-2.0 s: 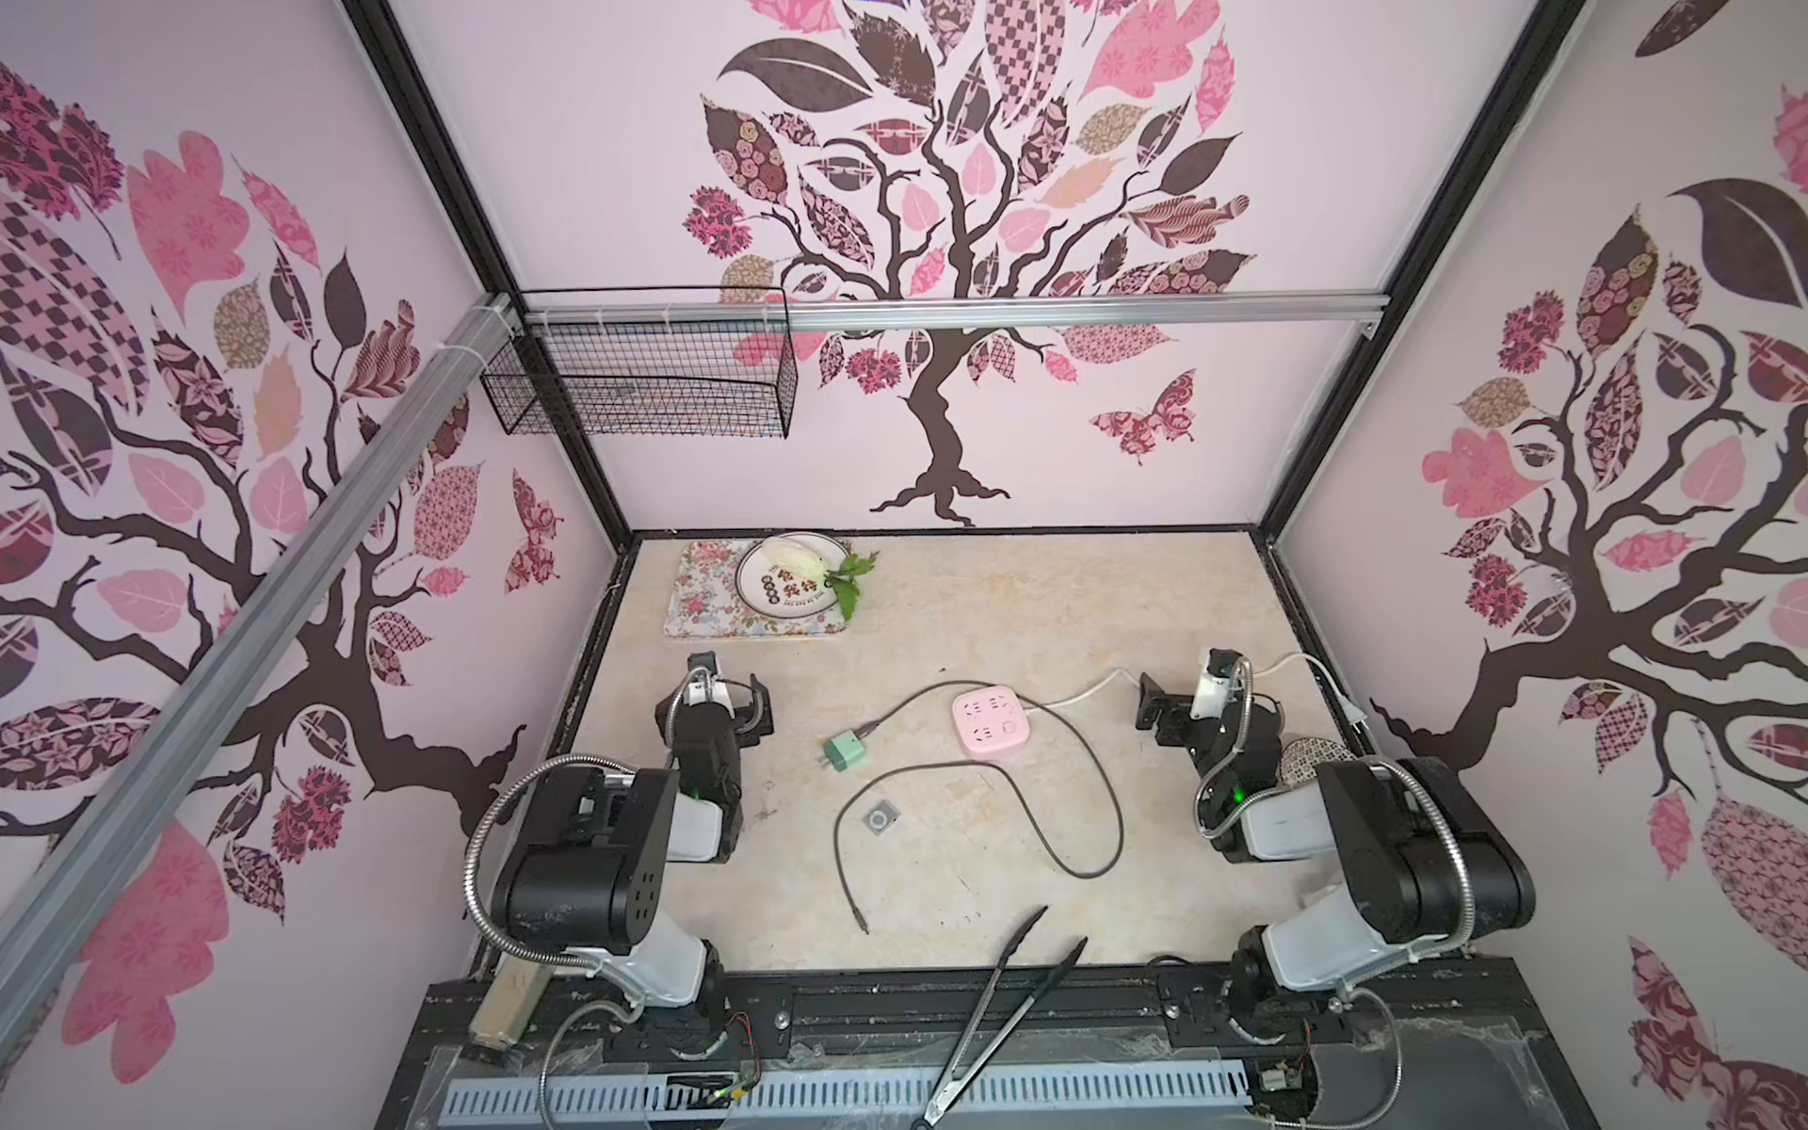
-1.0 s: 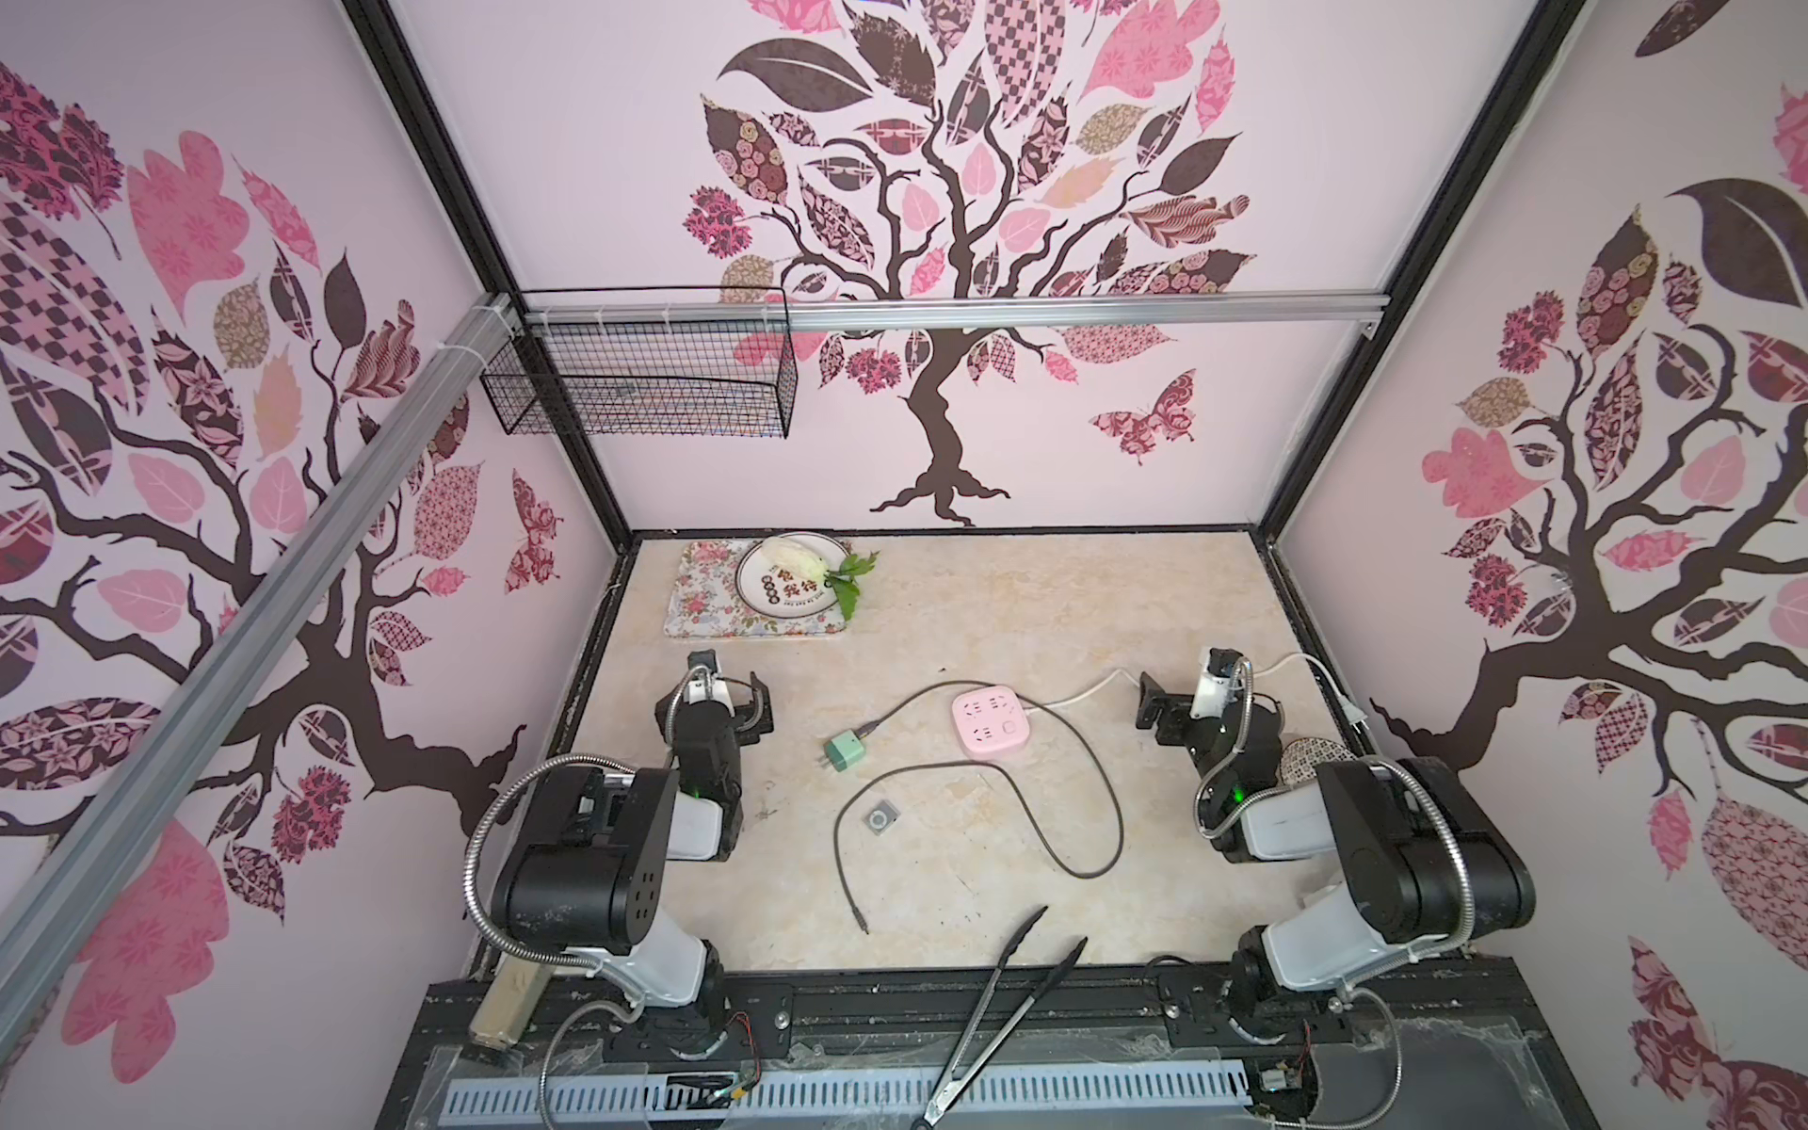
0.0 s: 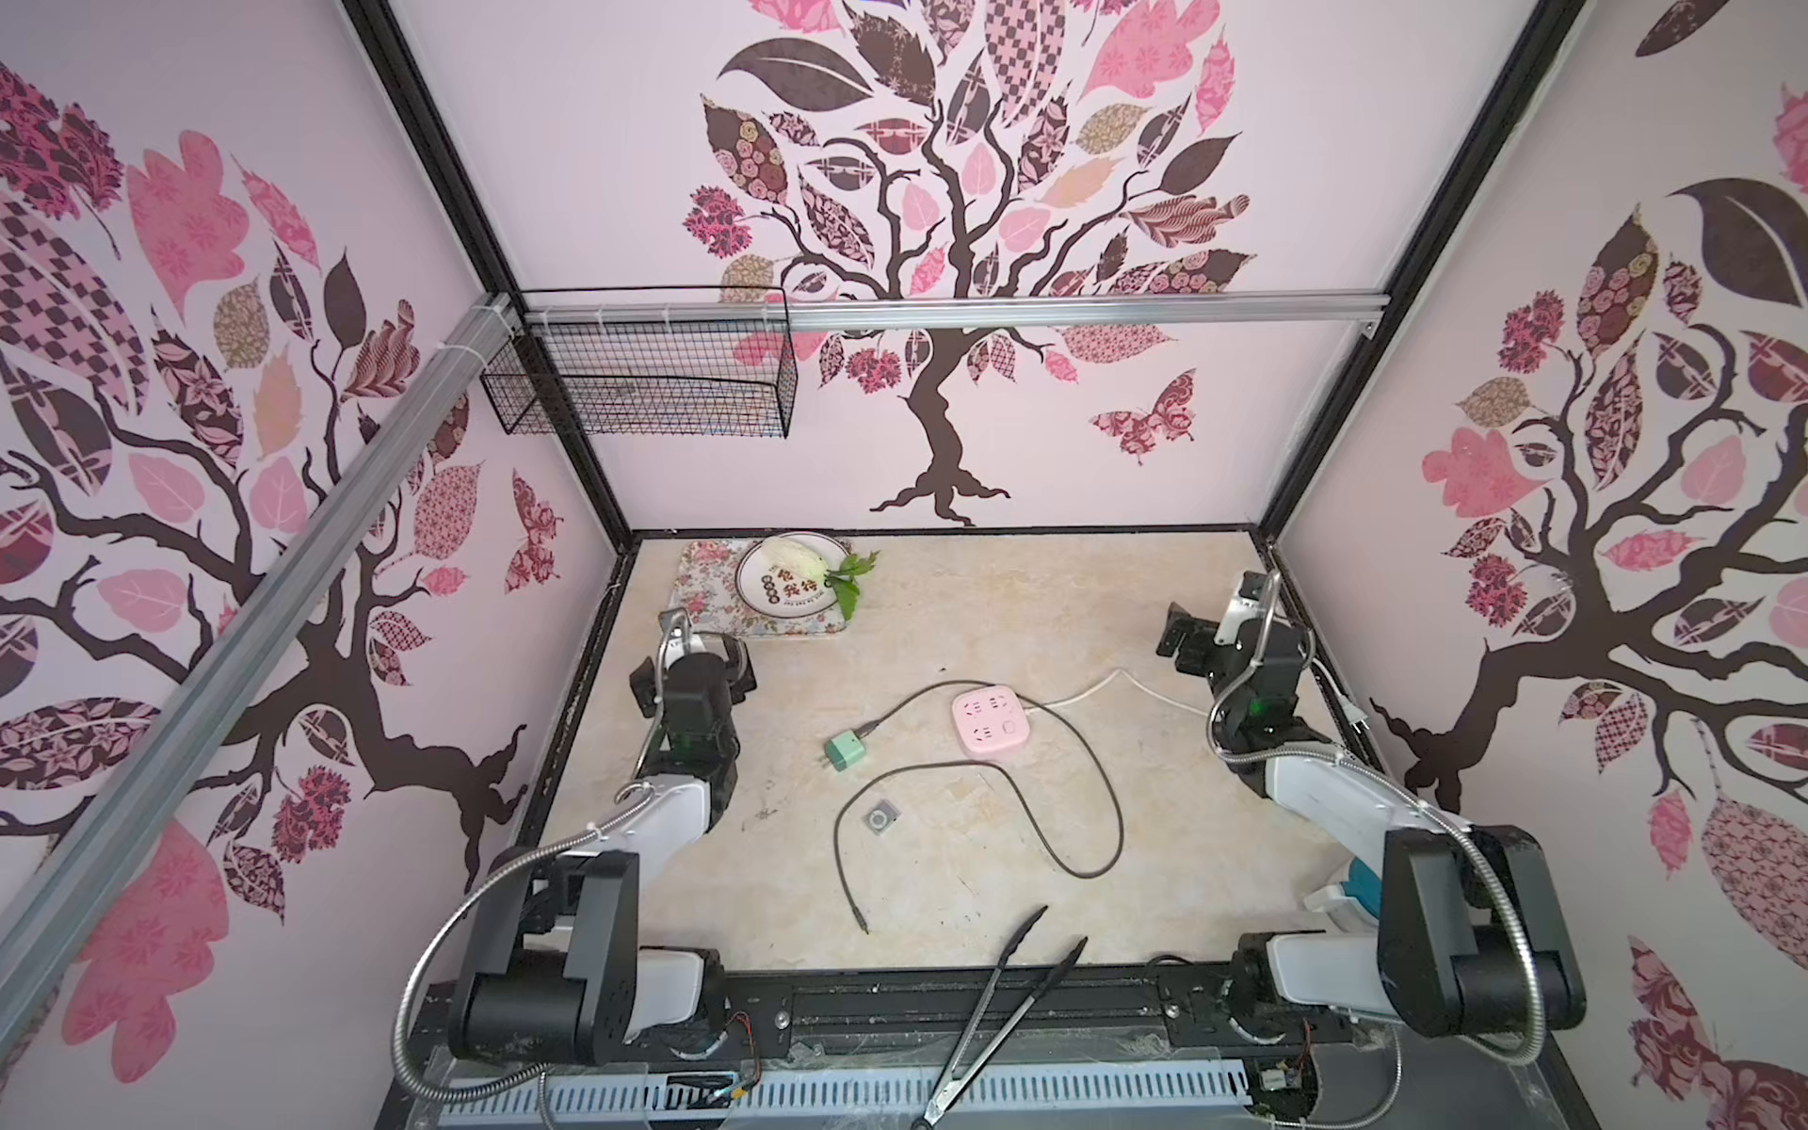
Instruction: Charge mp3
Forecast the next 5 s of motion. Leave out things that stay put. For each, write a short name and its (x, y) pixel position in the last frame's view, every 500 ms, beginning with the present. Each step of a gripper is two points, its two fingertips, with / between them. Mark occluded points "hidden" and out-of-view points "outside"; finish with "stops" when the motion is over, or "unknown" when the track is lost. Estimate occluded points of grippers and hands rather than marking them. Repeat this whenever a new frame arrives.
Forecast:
green charger plug with grey cable: (842, 749) (842, 749) hidden hidden hidden hidden hidden hidden (902, 726) (911, 721) (920, 723)
robot's left gripper: (652, 657)/(721, 636) (724, 676)/(794, 663) (789, 738)/(855, 739) (810, 735)/(862, 751) (834, 741)/(869, 756) (830, 753)/(864, 769) (836, 744)/(861, 757) (857, 728)/(878, 740) (889, 723)/(908, 735) (897, 713)/(916, 726) (904, 716)/(922, 730)
robot's right gripper: (1175, 607)/(1244, 621) (1113, 595)/(1171, 620) (1025, 635)/(1065, 665) (1011, 649)/(1046, 678) (1010, 653)/(1045, 681) (999, 664)/(1033, 688) (994, 669)/(1026, 691) (968, 679)/(996, 697) (924, 721)/(945, 733) (917, 712)/(937, 723) (914, 712)/(928, 720)

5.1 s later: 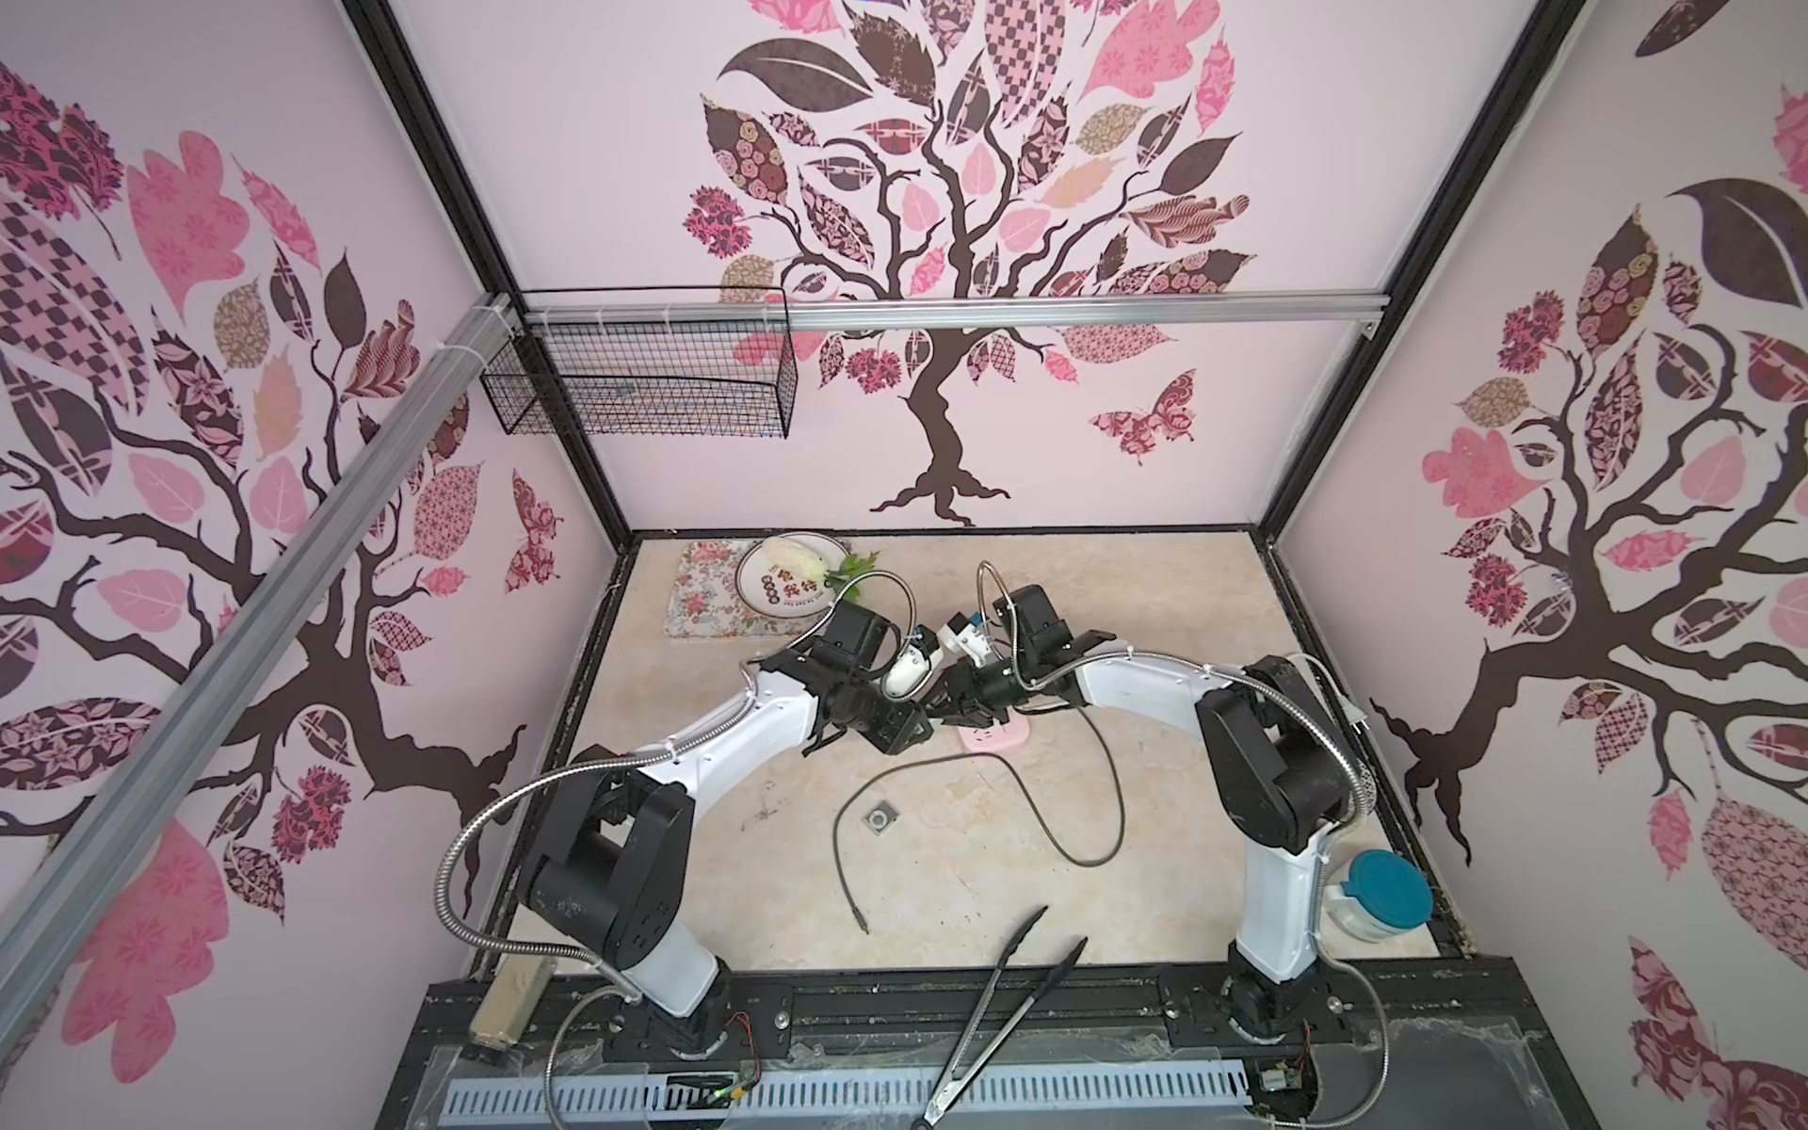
green charger plug with grey cable: (921, 723) (933, 717) (977, 680) (1011, 692) (1009, 692) (1005, 690) (1002, 688) (1000, 686) hidden hidden hidden
robot's left gripper: (907, 715)/(926, 729) (902, 698)/(934, 722) (845, 664)/(888, 680) (838, 663)/(882, 675) (836, 663)/(879, 675) (836, 663)/(880, 675) (834, 667)/(878, 678) (834, 666)/(878, 678) (834, 666)/(877, 678) (830, 673)/(874, 684) (824, 684)/(869, 694)
robot's right gripper: (915, 713)/(927, 719) (922, 715)/(933, 719) (975, 660)/(992, 659) (1009, 687)/(1027, 685) (1004, 683)/(1021, 681) (996, 676)/(1014, 674) (993, 684)/(1010, 682) (994, 681)/(1012, 679) (989, 683)/(1007, 680) stops

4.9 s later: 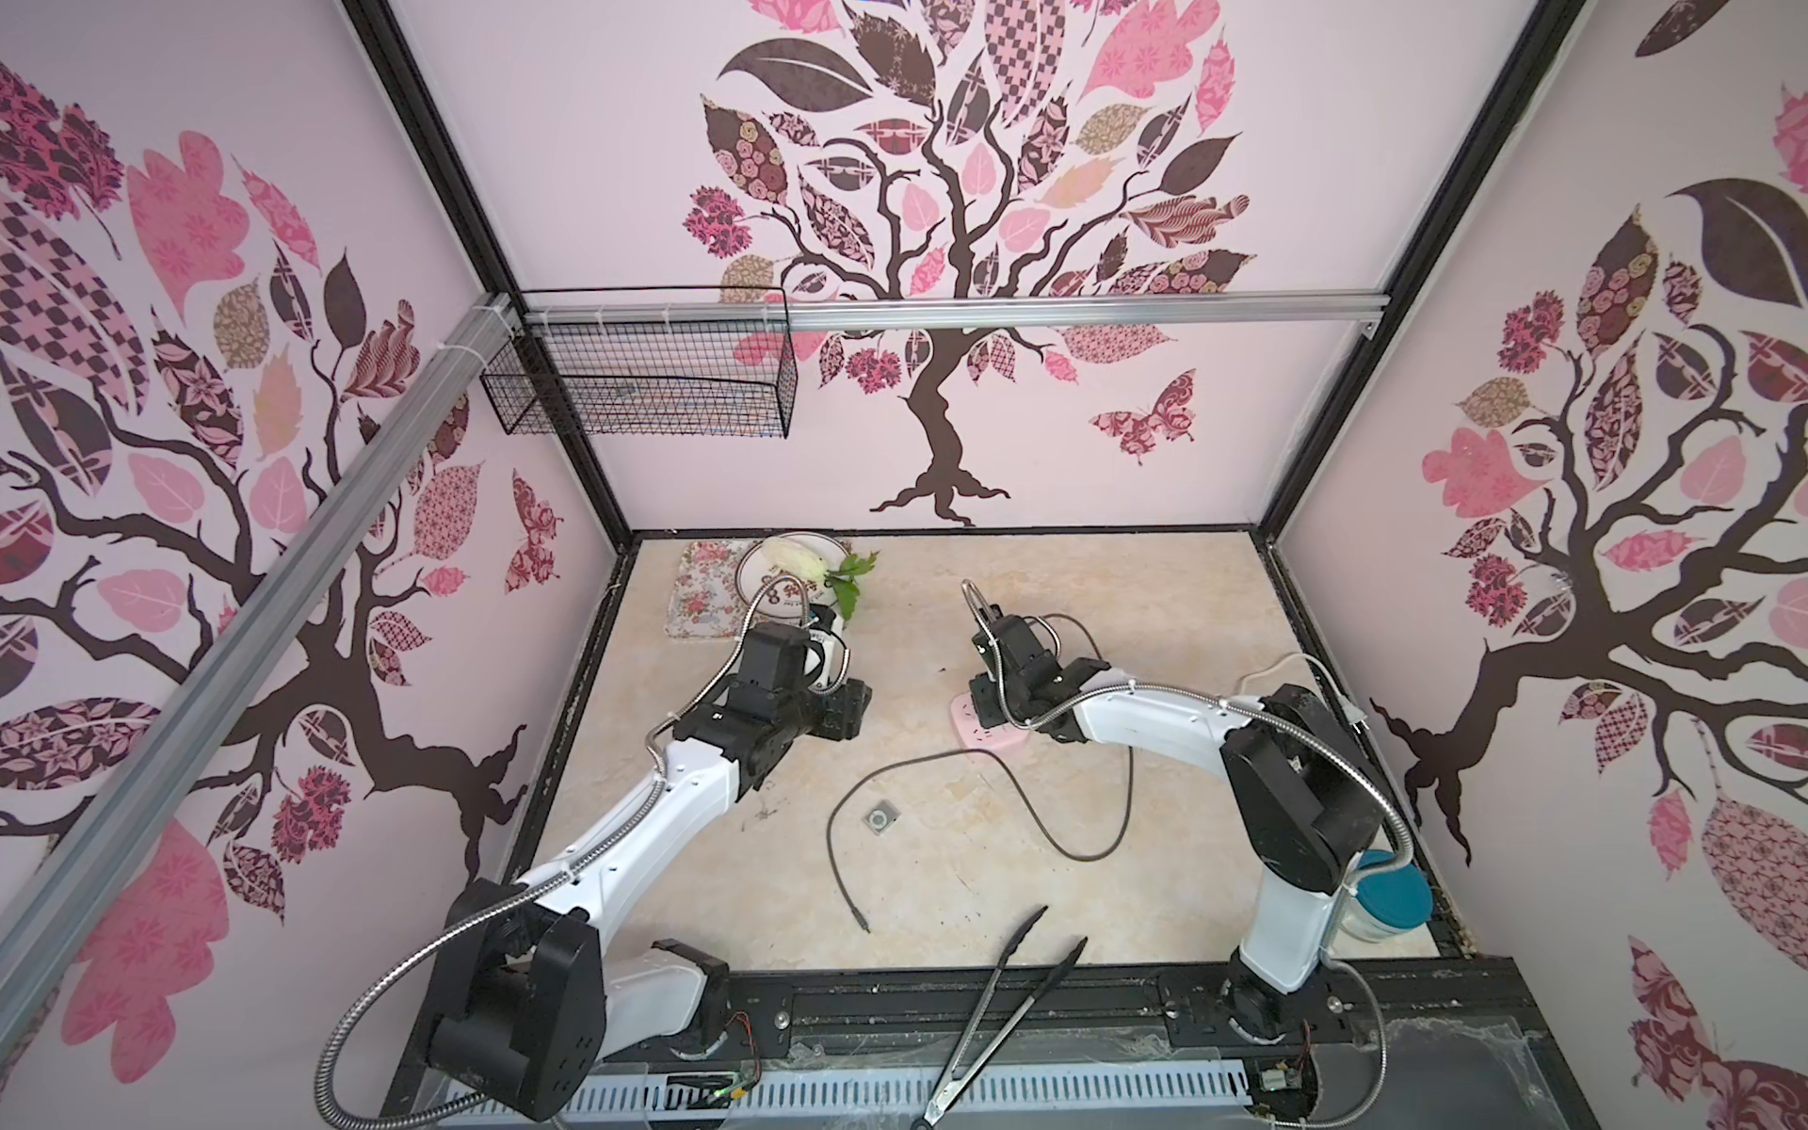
robot's left gripper: (824, 683)/(868, 692) (826, 695)/(870, 703) (827, 695)/(871, 703) (846, 730)/(889, 736) (831, 786)/(871, 784) (849, 836)/(882, 819) (868, 835)/(888, 819) (876, 825)/(892, 811) stops
robot's right gripper: (984, 693)/(1002, 687) (981, 690)/(998, 685) (978, 708)/(1005, 699) (973, 720)/(1011, 708) (987, 708)/(1021, 697) (925, 757)/(942, 752) (905, 804)/(924, 802) (896, 808)/(911, 806) stops

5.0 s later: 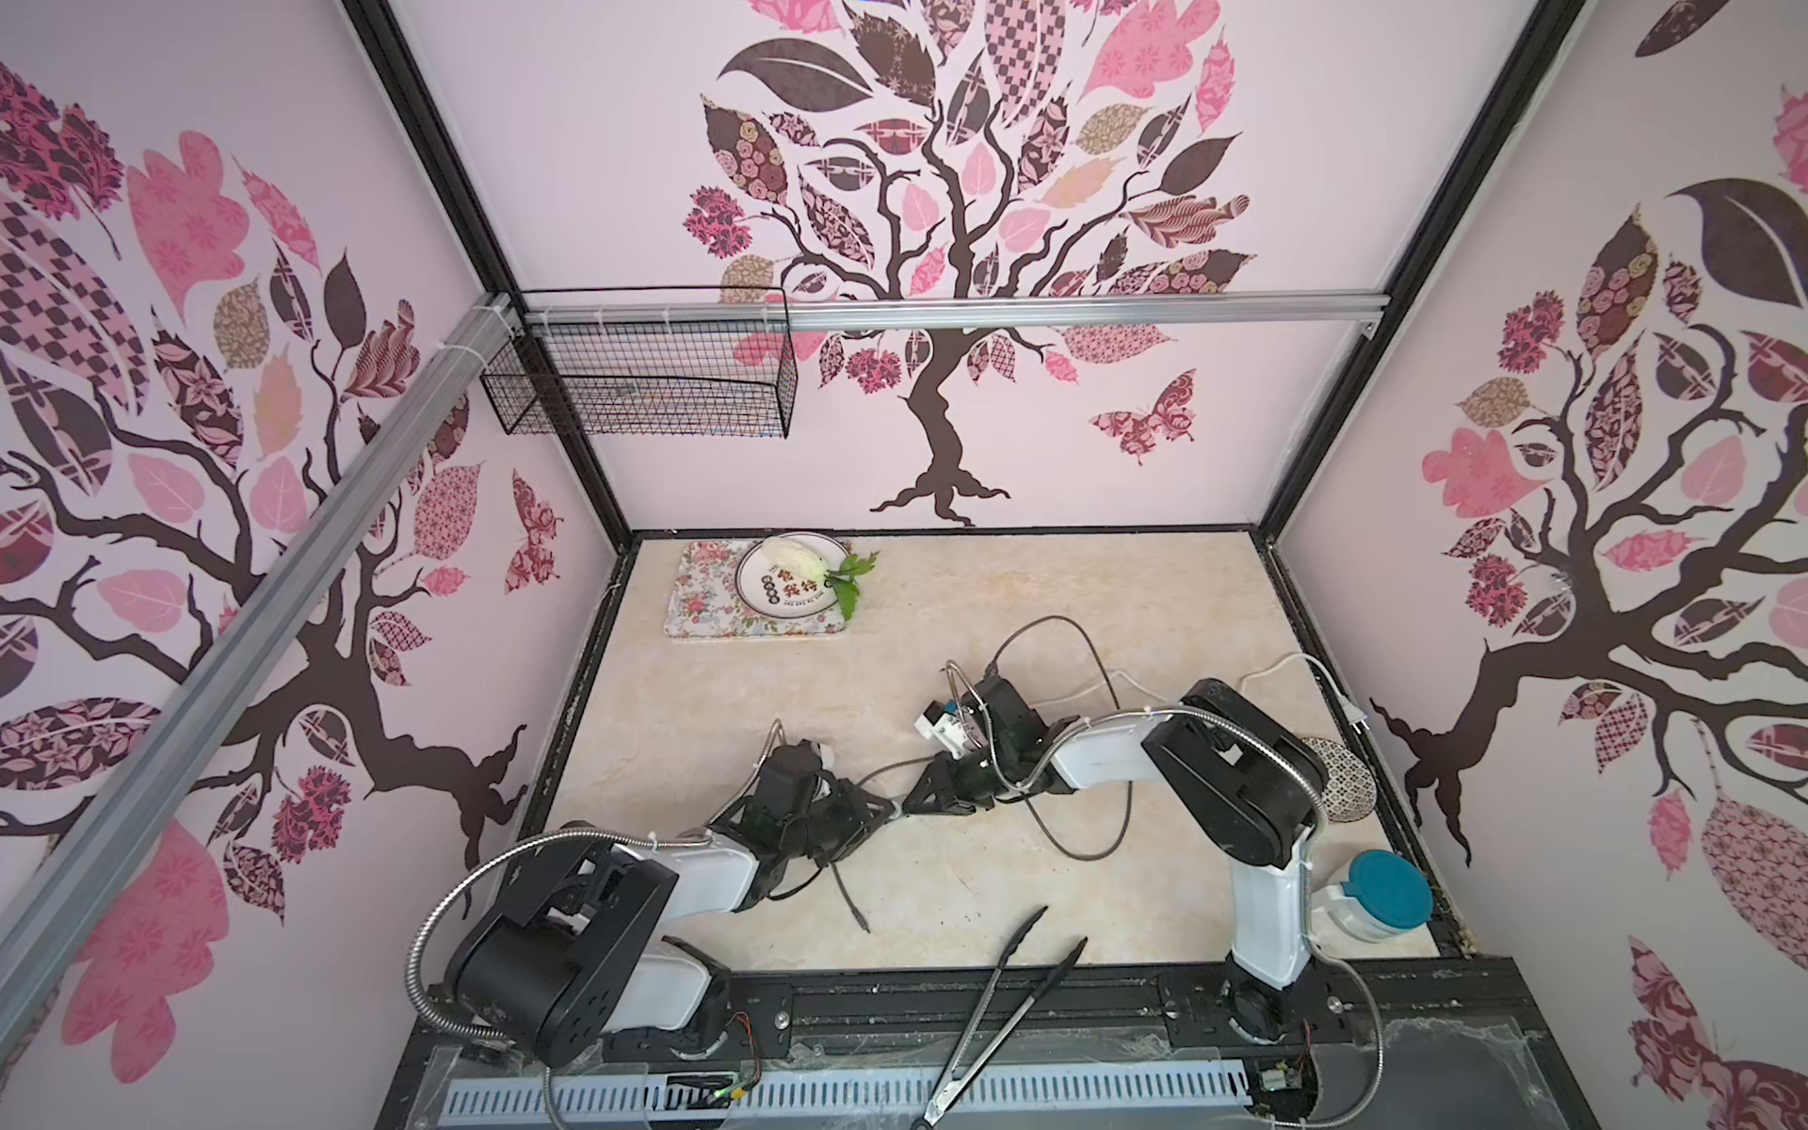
robot's left gripper: (887, 815)/(894, 808) (887, 830)/(901, 819) (854, 808)/(891, 797) (865, 818)/(909, 813) (862, 812)/(902, 828) (878, 806)/(911, 827) (882, 809)/(904, 828) (891, 816)/(904, 828) (916, 800)/(928, 813) (919, 808)/(930, 822) (922, 814)/(934, 828)
robot's right gripper: (902, 810)/(909, 811) (899, 807)/(906, 808) (920, 796)/(927, 796) (958, 761)/(969, 760) (960, 756)/(971, 755) (961, 758)/(973, 757) (962, 761)/(977, 760) (955, 774)/(975, 773) (938, 810)/(953, 809) stops

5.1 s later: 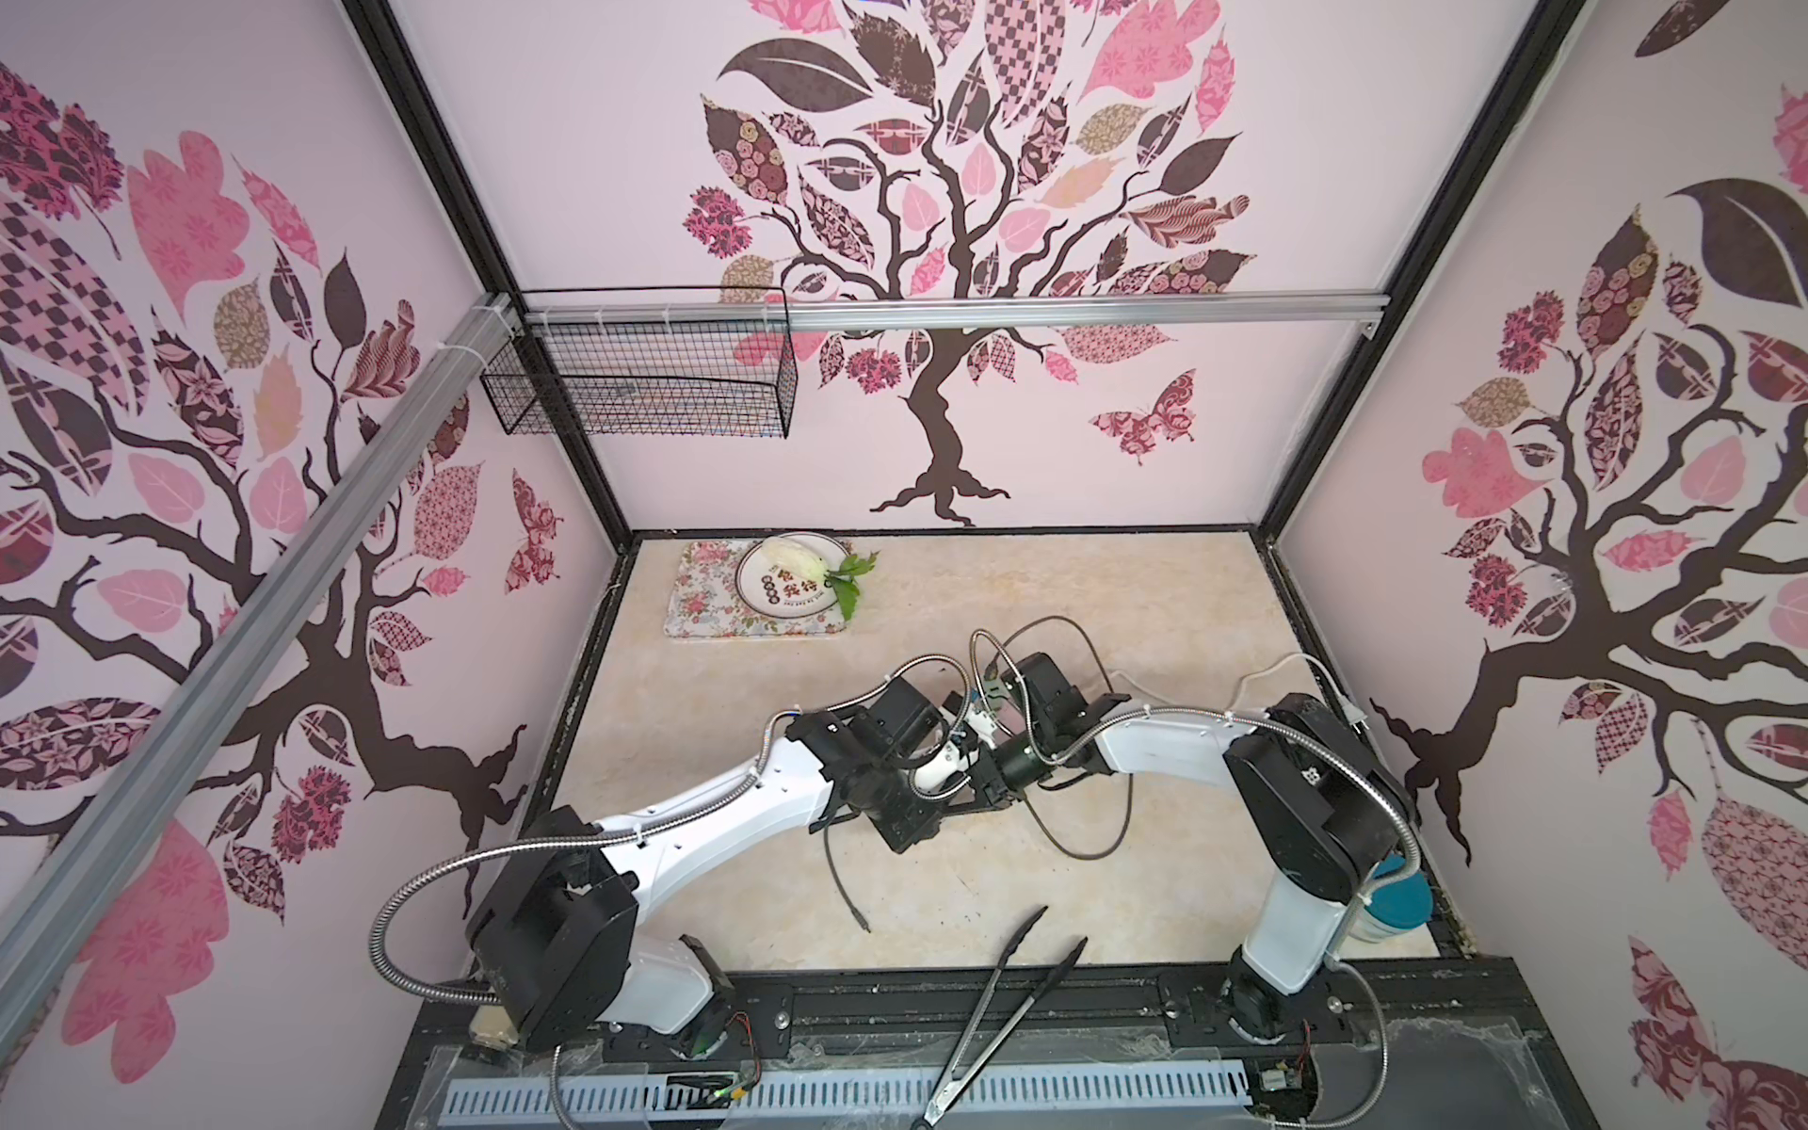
small silver mp3 player: hidden hidden hidden hidden hidden (928, 706) (944, 691) (933, 675) stops
robot's left gripper: (922, 814)/(933, 829) (921, 816)/(932, 831) (924, 798)/(936, 813) (924, 801)/(936, 817) (911, 776)/(942, 806) (896, 747)/(916, 744) (903, 693)/(912, 686) (920, 691)/(925, 685) (919, 676)/(924, 671) stops
robot's right gripper: (931, 812)/(938, 814) (931, 816)/(940, 819) (918, 802)/(924, 806) (919, 807)/(924, 809) (918, 795)/(921, 797) (928, 700)/(930, 702) (952, 679)/(952, 682) (932, 675)/(932, 678) stops

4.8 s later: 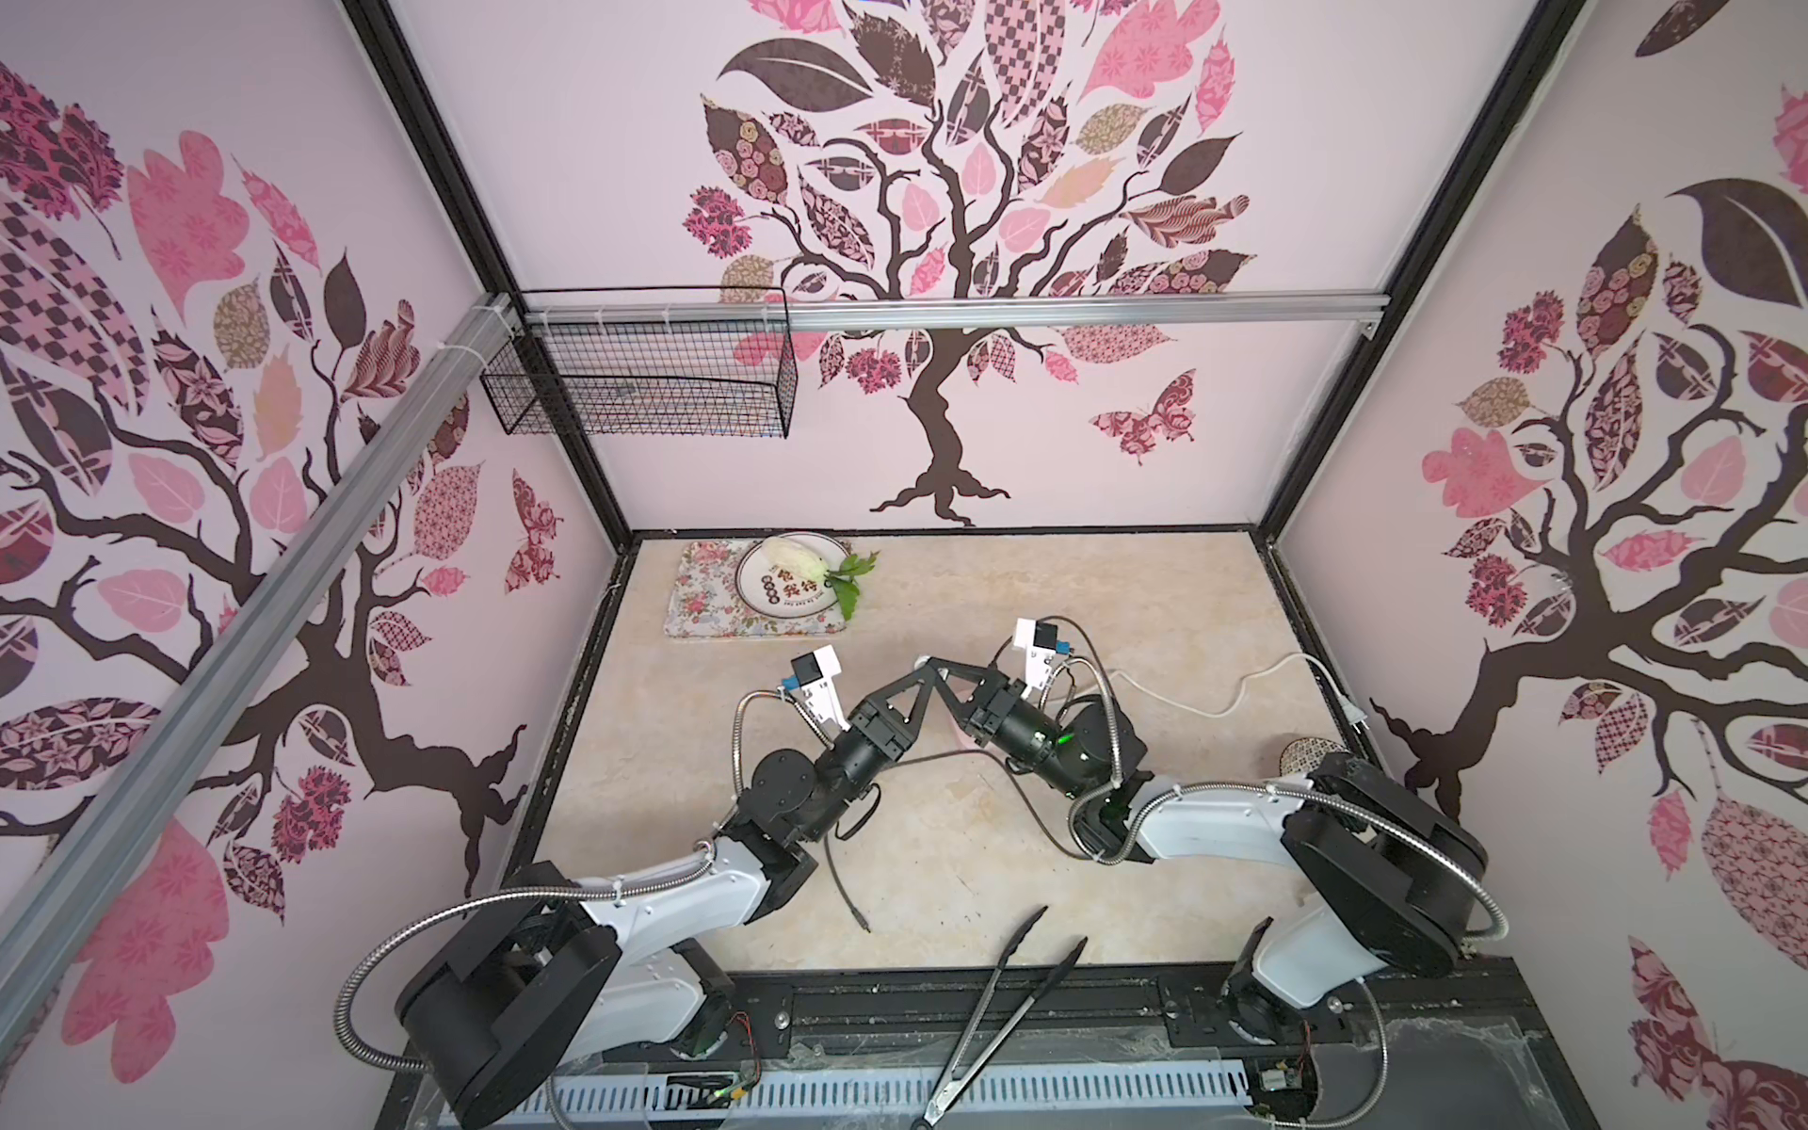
small silver mp3 player: (924, 664) (932, 667) (932, 665) (932, 662) (932, 658) (925, 675) (915, 716) (913, 748) (917, 751) (924, 746) (922, 732)
robot's left gripper: (928, 675)/(932, 672) (919, 668)/(923, 664) (924, 672)/(928, 668) (927, 667)/(929, 664) (929, 665)/(930, 662) (908, 664)/(909, 662) (917, 713)/(921, 711) (903, 740)/(906, 739) (914, 740)/(917, 740) stops
robot's right gripper: (928, 664)/(927, 666) (935, 666)/(934, 669) (937, 664)/(936, 666) (936, 663)/(935, 666) (937, 661)/(936, 664) (942, 667)/(937, 678) (918, 689)/(918, 689) (933, 766)/(930, 766) (929, 762)/(926, 761) (929, 757)/(927, 757) (925, 742)/(923, 741)

